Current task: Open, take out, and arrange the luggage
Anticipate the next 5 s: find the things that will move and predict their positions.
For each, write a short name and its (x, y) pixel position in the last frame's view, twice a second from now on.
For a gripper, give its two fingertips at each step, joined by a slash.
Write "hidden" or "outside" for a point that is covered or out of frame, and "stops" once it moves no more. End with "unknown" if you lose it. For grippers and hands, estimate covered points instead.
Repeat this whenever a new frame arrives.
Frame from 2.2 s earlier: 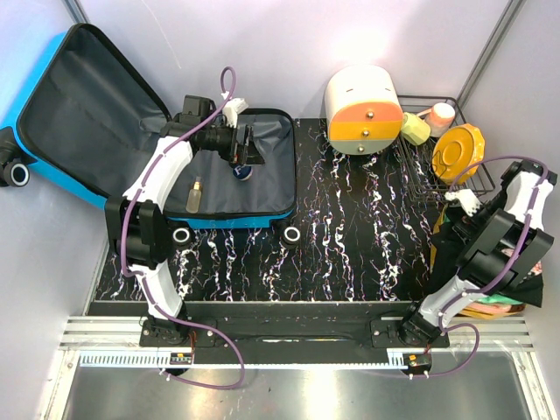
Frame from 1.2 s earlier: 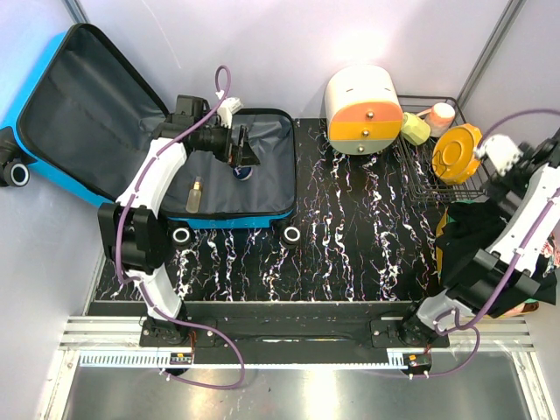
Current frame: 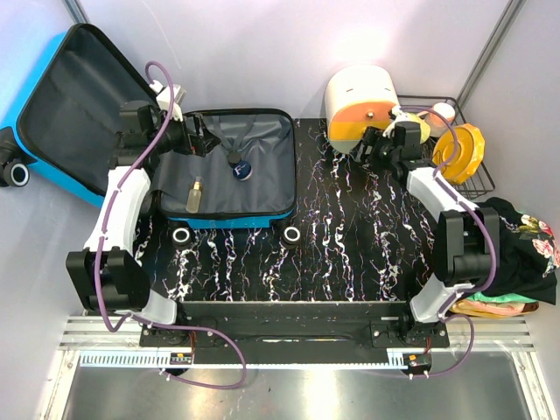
frosted bottle with gold cap: (194, 196) (194, 196) (194, 196) (194, 196) (194, 196) (194, 196) (194, 196) (195, 196) (200, 193) (222, 170) (244, 148)
rounded cream drawer cabinet: (363, 109) (363, 109) (363, 109) (363, 109) (363, 110) (364, 116) (362, 121) stops
grey-green drawer: (362, 146) (362, 146) (362, 146) (362, 146) (363, 149) (363, 160) (362, 168) stops
yellow drawer: (364, 130) (364, 130) (364, 130) (364, 130) (364, 132) (364, 137) (363, 143) stops
peach-orange drawer: (367, 112) (367, 112) (367, 112) (367, 112) (367, 113) (367, 119) (366, 124) stops
left gripper: (220, 142)/(207, 129) (225, 146)/(209, 134) (225, 146)/(209, 134) (223, 146)/(208, 134) (221, 146)/(207, 133) (222, 150)/(211, 136) (220, 163)/(214, 147) (207, 188)/(209, 172) (205, 187)/(206, 179) (226, 164)/(225, 156) (247, 140)/(245, 133)
right gripper: (361, 165)/(350, 153) (361, 168)/(353, 159) (360, 161)/(353, 153) (361, 158)/(355, 151) (361, 159)/(357, 154) (361, 172)/(357, 168) (361, 187)/(355, 182) (357, 197)/(345, 185) (346, 181)/(334, 169) (315, 167)/(314, 153) (285, 153)/(295, 137)

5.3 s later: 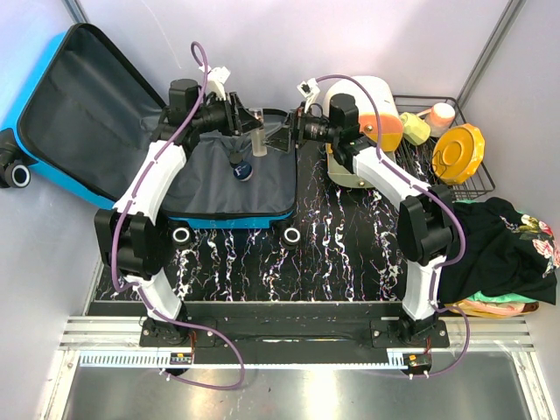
frosted bottle with gold cap: (258, 133) (266, 134) (271, 133) (345, 143) hidden hidden hidden hidden hidden hidden hidden
grey-green drawer: (362, 170) (362, 170) (362, 170) (362, 170) (362, 170) (362, 170) (362, 170) (360, 161) (359, 156) stops
left gripper: (262, 124)/(258, 118) (269, 125)/(265, 119) (275, 123)/(262, 110) (246, 124)/(231, 113) stops
right gripper: (265, 144)/(282, 126) (263, 137)/(279, 125) (264, 139)/(274, 130) (342, 155)/(348, 142) (347, 160)/(356, 159) (350, 164)/(360, 175) (349, 173)/(359, 182) (349, 165)/(357, 171) (357, 157)/(360, 156) (373, 152)/(366, 140) (367, 150)/(360, 141)

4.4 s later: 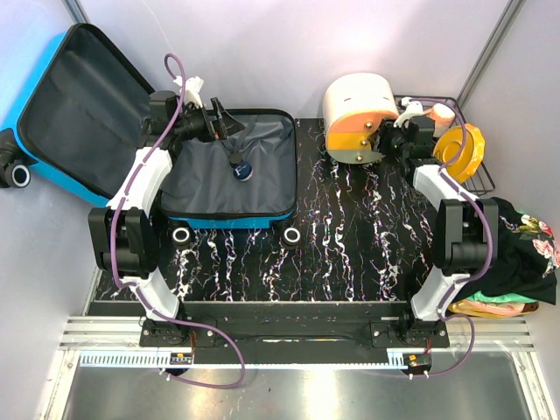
round dark blue jar: (242, 171) (242, 171) (242, 171) (242, 171) (242, 171) (242, 171) hidden hidden hidden (329, 228) (329, 228)
left gripper: (245, 128)/(231, 115) (244, 128)/(230, 116) (243, 132)/(229, 119) (242, 141)/(230, 125) (245, 162)/(241, 144) (251, 177)/(254, 160) (275, 183)/(282, 170) (305, 189)/(316, 179) (320, 213)/(335, 204) (317, 231)/(336, 221) (273, 194)/(290, 184)
right gripper: (374, 151)/(367, 139) (367, 151)/(360, 142) (366, 150)/(360, 144) (367, 166)/(362, 160) (367, 173)/(357, 163) (366, 174)/(353, 163) (378, 168)/(365, 156) (393, 161)/(382, 148) (403, 173)/(393, 160) (401, 195)/(390, 179) (364, 214)/(347, 192)

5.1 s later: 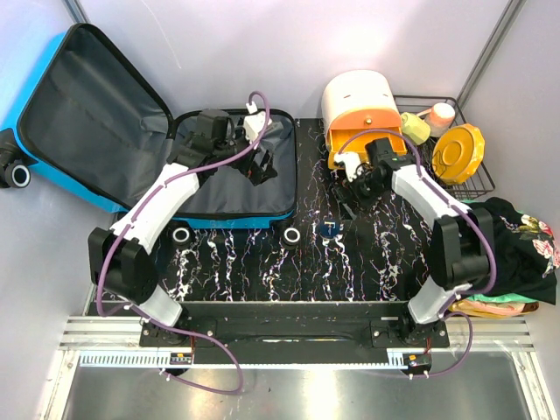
round dark blue jar: (329, 228) (329, 228) (329, 228) (332, 228) (352, 181) (371, 140) (366, 149) (365, 150) hidden hidden hidden
yellow drawer: (366, 150) (366, 150) (366, 150) (366, 150) (366, 150) (366, 150) (366, 150) (365, 149) (361, 140) (360, 135) (361, 133)
left gripper: (261, 184)/(277, 174) (258, 192)/(275, 183) (256, 192)/(273, 183) (255, 190)/(273, 181) (257, 188)/(274, 179) (257, 185)/(274, 177) (256, 182)/(272, 173) (257, 178)/(273, 169) (257, 177)/(273, 168) (257, 174)/(274, 165) (258, 170)/(275, 161)
right gripper: (353, 219)/(335, 196) (341, 233)/(322, 211) (331, 238)/(313, 219) (334, 235)/(321, 220) (351, 190)/(341, 177) (370, 147)/(362, 134) (367, 159)/(361, 143) (368, 165)/(364, 153) (365, 153)/(361, 144) (368, 137)/(362, 127) (372, 124)/(365, 113)

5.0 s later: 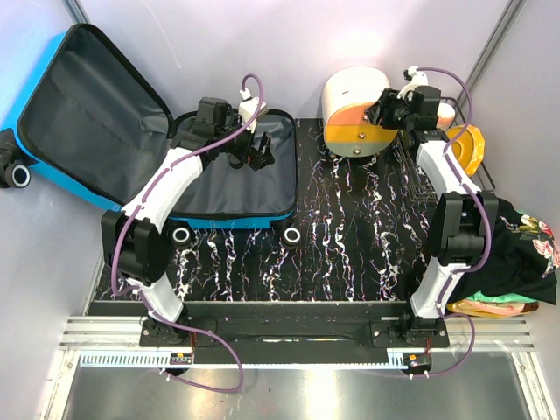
small black jar: (236, 161) (236, 161) (236, 161) (236, 161) (236, 161) (237, 162) (239, 166) (263, 180) (292, 196) (322, 212) (327, 217)
peach-orange drawer: (362, 115) (362, 115) (362, 115) (364, 124) (365, 129) stops
left gripper: (258, 170)/(275, 161) (257, 167)/(273, 159) (253, 162)/(266, 155) (242, 152)/(252, 143) (240, 161)/(249, 152) (242, 165)/(249, 157) (239, 169)/(246, 163) (261, 183)/(269, 178) (289, 198)/(298, 195) (317, 214)/(328, 213) (270, 174)/(287, 165)
right gripper: (373, 124)/(365, 113) (369, 126)/(360, 117) (365, 121)/(360, 116) (367, 139)/(360, 133) (371, 150)/(358, 141) (376, 148)/(364, 138) (380, 147)/(367, 137) (385, 153)/(374, 141) (391, 161)/(382, 147) (396, 168)/(390, 152) (353, 204)/(342, 186)

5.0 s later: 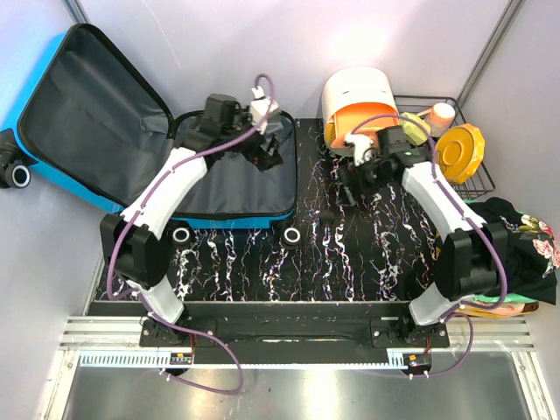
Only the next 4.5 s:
small black jar: (327, 217) hidden hidden hidden hidden (361, 127) (361, 129) hidden hidden hidden
peach-orange drawer: (365, 129) (365, 129) (365, 129) (365, 129) (365, 129) (365, 129) (365, 129) (365, 126) (363, 112) (364, 110)
left gripper: (265, 171)/(283, 161) (256, 170)/(273, 162) (254, 172)/(271, 164) (252, 173)/(269, 166) (252, 173)/(269, 166) (252, 172)/(269, 165) (252, 172)/(268, 165) (249, 171)/(265, 163) (238, 166)/(253, 157) (227, 158)/(242, 150)
right gripper: (349, 207)/(338, 189) (347, 192)/(336, 175) (349, 171)/(341, 157) (352, 150)/(345, 139) (359, 136)/(352, 127) (361, 130)/(354, 116) (367, 144)/(359, 133) (361, 147)/(354, 139) (359, 129)/(351, 118) (362, 135)/(352, 122)

